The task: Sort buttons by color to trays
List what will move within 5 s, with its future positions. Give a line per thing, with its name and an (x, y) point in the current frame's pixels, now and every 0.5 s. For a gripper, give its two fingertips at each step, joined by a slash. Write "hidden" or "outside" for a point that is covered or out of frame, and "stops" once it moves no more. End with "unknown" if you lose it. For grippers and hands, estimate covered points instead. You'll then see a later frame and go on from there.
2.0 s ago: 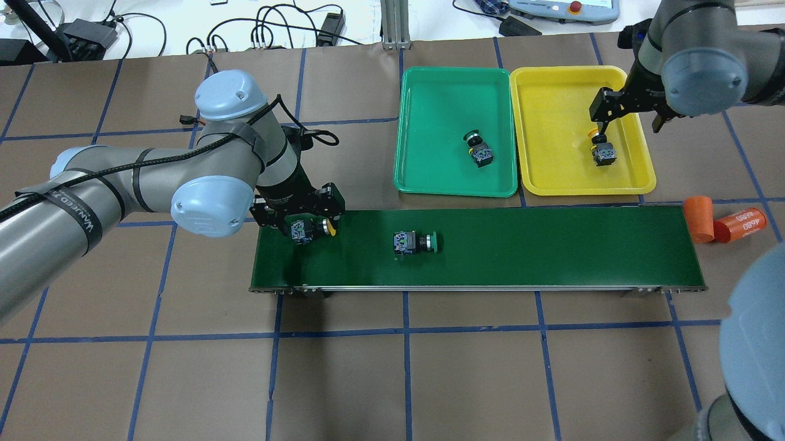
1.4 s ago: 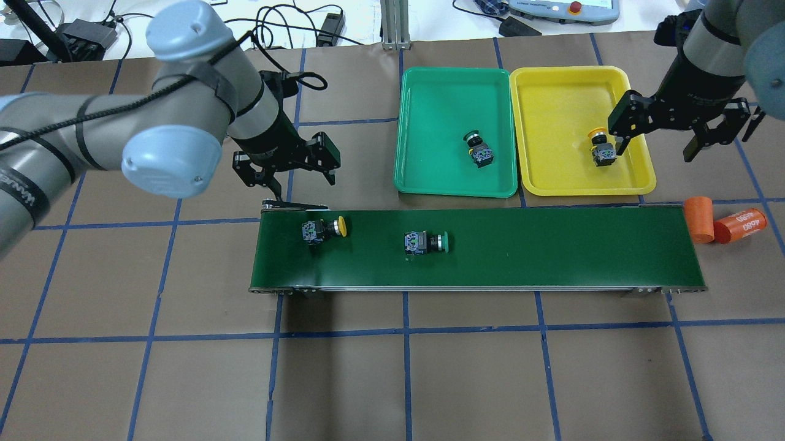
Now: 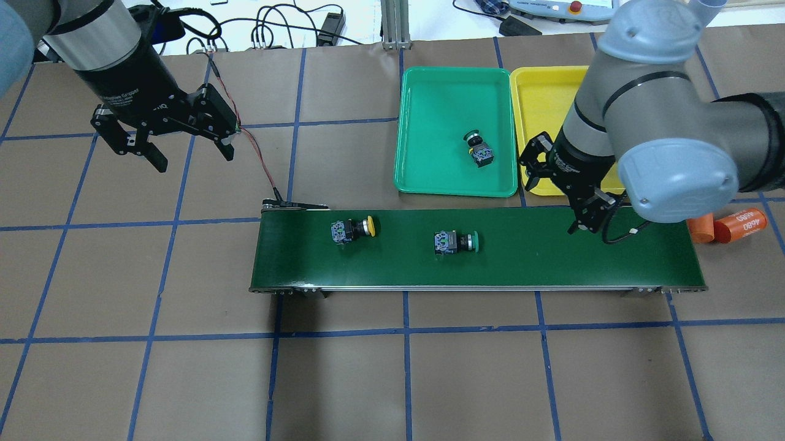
yellow push button: (353, 229) (364, 229) (375, 229) (385, 229) (396, 229) (406, 229) (418, 229) (430, 229) (441, 229) (452, 229) (463, 228)
green push button: (456, 243) (467, 243) (478, 243) (488, 242) (493, 227) (496, 187) (484, 149) (468, 140) (454, 146) (448, 147) (448, 147)
robot's left gripper: (169, 168)/(229, 157) (168, 157)/(228, 146) (168, 153)/(228, 142) stops
robot's right gripper: (532, 189)/(571, 228) (485, 196)/(513, 235) (473, 201)/(499, 239) (474, 217)/(499, 251) (482, 224)/(495, 239) (486, 185)/(502, 200) (479, 141)/(498, 149) (461, 137)/(480, 142) (449, 141)/(468, 143) (439, 132)/(479, 136) (461, 137)/(506, 153)

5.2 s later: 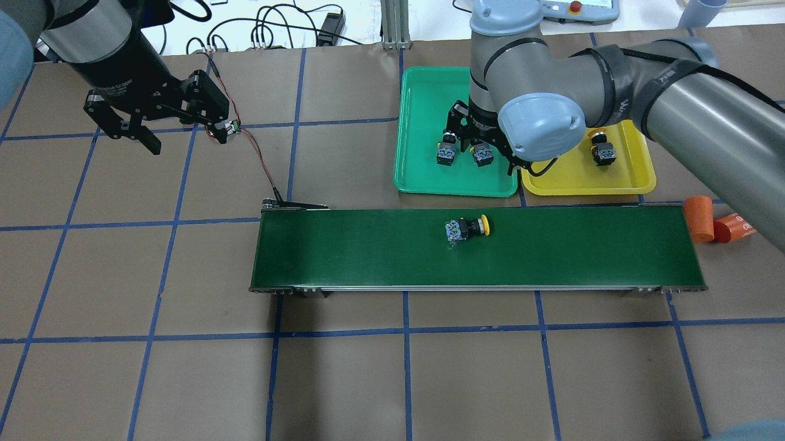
yellow push button: (467, 228) (478, 228) (485, 224) (491, 220) (510, 204) (553, 170) (575, 158) (579, 156) (566, 152) stops
robot's right gripper: (469, 149)/(511, 170) (482, 196)/(517, 227) (479, 205)/(511, 235) (483, 213)/(504, 232) (494, 205)/(511, 216) (541, 165)/(561, 172) (566, 159)/(587, 159) (564, 153)/(582, 150) (560, 145)/(598, 136) (582, 141)/(631, 131) (609, 161)/(672, 153)

